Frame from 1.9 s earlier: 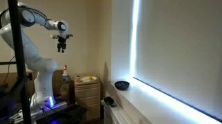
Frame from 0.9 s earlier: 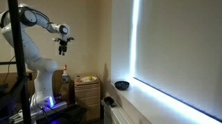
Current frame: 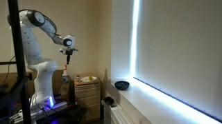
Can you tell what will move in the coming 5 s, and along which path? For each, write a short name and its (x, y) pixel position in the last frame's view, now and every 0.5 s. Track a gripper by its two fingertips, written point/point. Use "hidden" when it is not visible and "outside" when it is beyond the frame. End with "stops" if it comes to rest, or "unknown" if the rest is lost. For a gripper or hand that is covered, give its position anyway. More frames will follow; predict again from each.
gripper: (68, 64)/(68, 62) (72, 67)/(72, 65) (76, 74)/(77, 72) (76, 74)/(77, 72) (78, 78)/(77, 76) (80, 82)/(78, 79) (82, 85)/(80, 83) (81, 86)/(80, 83) (81, 87)/(80, 84) (81, 88)/(80, 85) (82, 89)/(81, 86)

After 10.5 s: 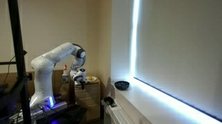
wooden pull-out shelf: (87, 83) (87, 83) (87, 83) (88, 84) (89, 86) (90, 91) stops
gripper: (83, 89)/(82, 85) (83, 90)/(82, 86) (83, 90)/(83, 86) (83, 91)/(83, 87) (84, 94)/(84, 90) (85, 99)/(85, 95) (85, 99)/(85, 96) (83, 87)/(83, 83) (77, 75)/(76, 71) (77, 74)/(77, 69) (71, 69)/(71, 64)

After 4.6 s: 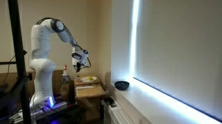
gripper: (77, 72)/(77, 68) (70, 69)/(70, 64) (68, 67)/(69, 62) (65, 66)/(68, 62) (65, 65)/(69, 62) (65, 66)/(69, 64) (62, 68)/(67, 66) (62, 68)/(67, 66) (63, 68)/(68, 68) stops

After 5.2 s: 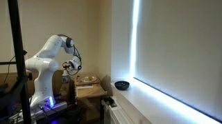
spray bottle with red nozzle: (65, 75) (65, 75) (65, 75) (71, 72) (76, 72) (80, 72) (84, 72) (86, 76) (87, 79) (89, 81) (88, 81)
small spice jar: (78, 79) (78, 79) (78, 79) (78, 79) (79, 82) (80, 84) (80, 86) hidden hidden hidden hidden
gripper: (64, 67)/(68, 67) (64, 67)/(66, 66) (63, 67)/(65, 67) (69, 63)/(70, 63) (75, 59)/(76, 59) (80, 58)/(82, 58) (81, 60)/(83, 60) (85, 67)/(87, 66) (85, 69)/(87, 69) (85, 70)/(86, 69) (83, 70)/(87, 68)

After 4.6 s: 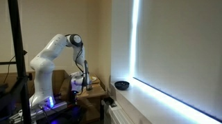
gripper: (85, 70)/(86, 69) (82, 69)/(87, 68) (79, 66)/(84, 63) (83, 63)/(87, 58) (84, 57)/(86, 51) (81, 47)/(80, 40) (78, 44)/(77, 37) (77, 46)/(73, 39) (82, 49)/(77, 45) (89, 53)/(83, 52) (89, 56)/(83, 55)

